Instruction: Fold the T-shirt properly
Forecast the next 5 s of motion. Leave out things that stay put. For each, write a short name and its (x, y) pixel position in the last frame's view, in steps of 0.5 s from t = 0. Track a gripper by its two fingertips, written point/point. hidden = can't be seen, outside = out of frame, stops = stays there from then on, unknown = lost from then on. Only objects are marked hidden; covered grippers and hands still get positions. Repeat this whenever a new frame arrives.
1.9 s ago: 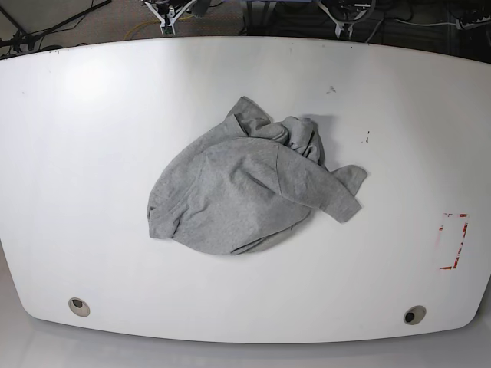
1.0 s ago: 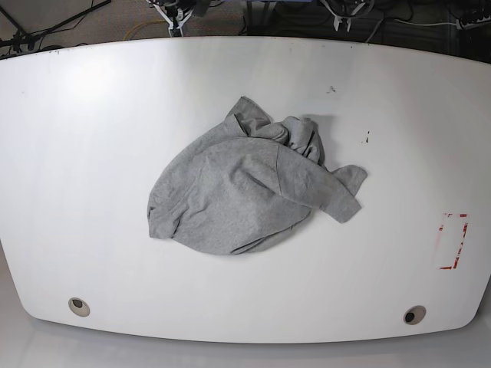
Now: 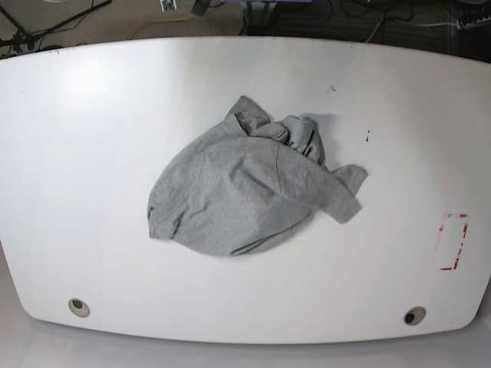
grey T-shirt: (249, 186) (249, 186) (249, 186) (249, 186) (249, 186) (249, 186) (249, 186) (249, 186) (246, 184) (242, 190) (235, 203)
robot's left gripper: outside outside outside (429, 28)/(411, 25) (424, 50)/(395, 47) (424, 71)/(396, 69) (429, 86)/(401, 83) (433, 93)/(405, 91) (429, 105)/(402, 103) (390, 114)/(362, 107) (346, 136)/(317, 125)
robot's right gripper: outside outside outside (166, 44)/(155, 45) (180, 110)/(168, 113) (245, 130)/(220, 150) (269, 142)/(248, 164) (276, 149)/(264, 163) (252, 184)/(251, 185) (236, 269)/(236, 269) (217, 328)/(216, 329)

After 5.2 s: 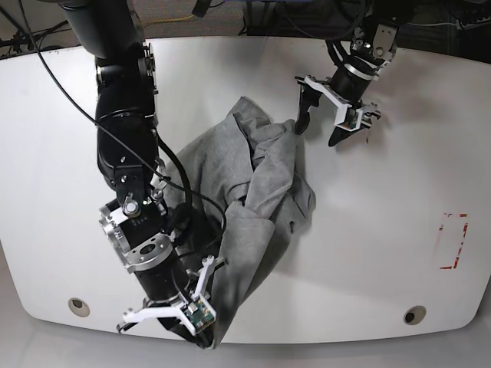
grey T-shirt: (232, 209) (227, 221) (222, 232) (219, 238) (235, 246) (257, 255) (311, 311) (281, 263) (282, 209) (285, 206) (285, 206)
robot's left gripper: (332, 144)/(303, 134) (300, 142)/(274, 129) (276, 157)/(251, 144) (258, 161)/(252, 159) (312, 193)/(311, 192) (402, 269)/(400, 269) (485, 328)/(483, 328) (438, 253)/(437, 252) (415, 177)/(413, 176) (410, 141)/(404, 137) (422, 132)/(416, 128)
robot's right gripper: (203, 345)/(202, 346) outside outside outside outside outside outside (114, 337)/(114, 338) (125, 230)/(125, 231) (151, 191)/(132, 197) (177, 182)/(159, 181)

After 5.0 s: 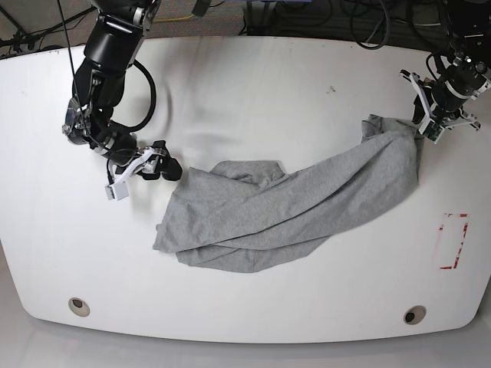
grey T-shirt: (285, 206) (285, 206) (286, 206) (286, 205) (286, 205) (286, 205) (286, 206) (285, 207) (297, 209) (303, 222) (307, 263)
robot's left gripper: (422, 132)/(416, 128) (445, 129)/(439, 126) (421, 123)/(415, 121) (417, 119)/(411, 117) (401, 131)/(376, 121) (411, 142)/(387, 133) (411, 163)/(399, 159) (431, 185)/(429, 184) (448, 182)/(446, 181) (460, 223)/(459, 222) (465, 293)/(463, 292)
robot's right gripper: (177, 182)/(159, 181) (205, 191)/(189, 188) (202, 202)/(201, 202) (196, 199)/(196, 199) (196, 199)/(195, 199) (196, 199)/(195, 199) (195, 200)/(195, 199) (195, 205)/(194, 205) (179, 215)/(178, 215) (161, 254)/(160, 254) (156, 329)/(155, 329)

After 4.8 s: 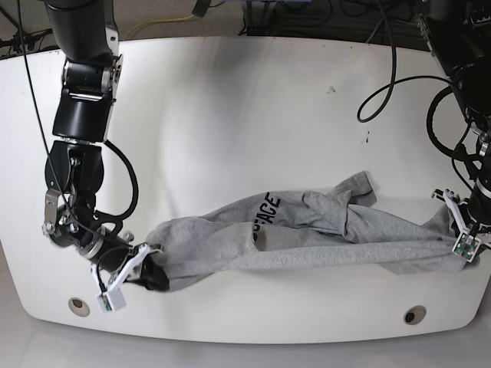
grey T-shirt: (305, 235) (311, 305) (303, 295) (296, 244) (266, 205) (266, 201) stops
robot's left gripper: (465, 264)/(463, 264) (489, 341)/(487, 340) outside/(489, 331) (452, 242)/(451, 241) (426, 167)/(409, 153) (438, 155)/(419, 145) (446, 135)/(428, 126) (471, 141)/(453, 137) (455, 145)/(438, 145) (436, 159)/(420, 158) (427, 167)/(410, 166)
robot's right gripper: (161, 290)/(160, 290) outside outside (133, 288)/(132, 289) (134, 202)/(133, 202) (142, 184)/(140, 184) (155, 177)/(154, 178) (156, 178)/(155, 178) stops

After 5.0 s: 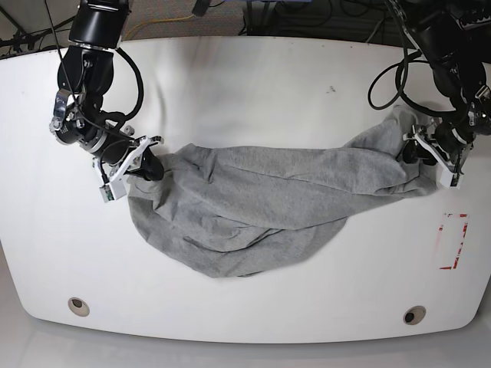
grey T-shirt: (266, 199) (266, 199) (272, 200) (280, 202) (287, 204) (326, 225) (326, 287) (303, 317) (292, 289) (281, 261) (270, 230)
robot's left gripper: (427, 167)/(410, 166) (414, 170)/(397, 166) (398, 185)/(391, 183) (409, 197)/(408, 197) (418, 222)/(417, 222) (440, 279)/(439, 279) outside outside (482, 353)/(481, 353) (449, 270)/(448, 269) (429, 179)/(428, 178)
robot's right gripper: (159, 179)/(158, 180) (159, 180)/(158, 180) (159, 180)/(158, 180) (158, 186)/(157, 186) (147, 219)/(146, 220) (124, 295)/(123, 295) outside outside outside (104, 282)/(103, 283) (109, 196)/(108, 197)

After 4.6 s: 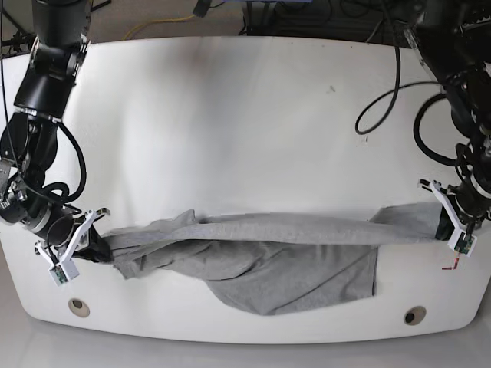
grey T-shirt: (279, 255) (267, 224) (255, 193) (255, 194) (254, 194) (250, 192) (244, 188) (238, 185) (255, 220) (259, 259) (270, 313)
robot's left gripper: (441, 248)/(440, 247) (430, 166)/(430, 166) (415, 143)/(415, 143) (421, 128)/(420, 127) (420, 128)/(419, 128) (420, 127)/(420, 127) (417, 129)/(416, 129) (405, 162)/(405, 162) (398, 242)/(397, 242) (430, 306)/(429, 306) outside
robot's right gripper: (107, 263)/(106, 264) (107, 179)/(106, 179) (131, 137)/(129, 137) (115, 119)/(101, 117) (104, 126)/(86, 116) (121, 151)/(107, 143) (117, 137)/(117, 136) (95, 142)/(94, 142) (91, 223)/(91, 224) (81, 306)/(81, 306) outside

